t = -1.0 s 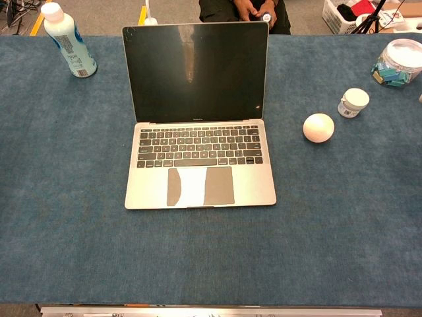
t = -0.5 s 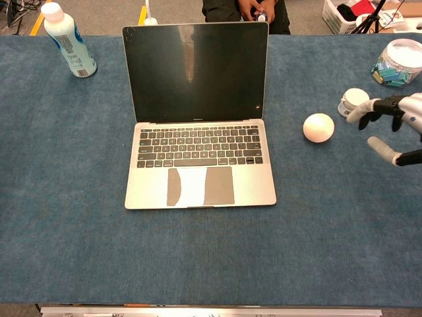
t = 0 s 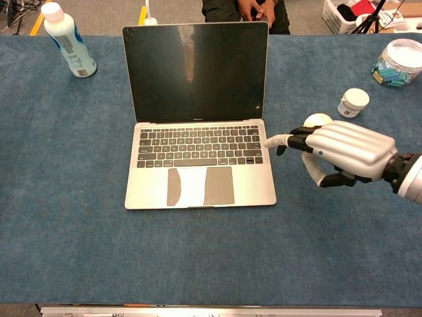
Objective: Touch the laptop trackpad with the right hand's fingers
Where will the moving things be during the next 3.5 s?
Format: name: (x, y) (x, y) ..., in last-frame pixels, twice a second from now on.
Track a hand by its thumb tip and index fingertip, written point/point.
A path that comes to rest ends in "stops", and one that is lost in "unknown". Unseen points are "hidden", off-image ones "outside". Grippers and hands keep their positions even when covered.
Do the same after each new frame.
white and black five-fingered robot hand: (305, 155)/(266, 144) (276, 180)/(235, 169) (270, 232)/(242, 176) (273, 240)/(247, 184) (274, 243)/(248, 188) (277, 233)/(253, 177) (299, 189)/(280, 126) (387, 134)/(372, 59)
human hand on the right: (258, 17)/(269, 26) (255, 15)/(264, 23) (253, 18)/(263, 24) (255, 20)/(264, 25) (255, 20)/(264, 25) (255, 20)/(264, 25) (255, 20)/(264, 25) (248, 6)/(254, 8)

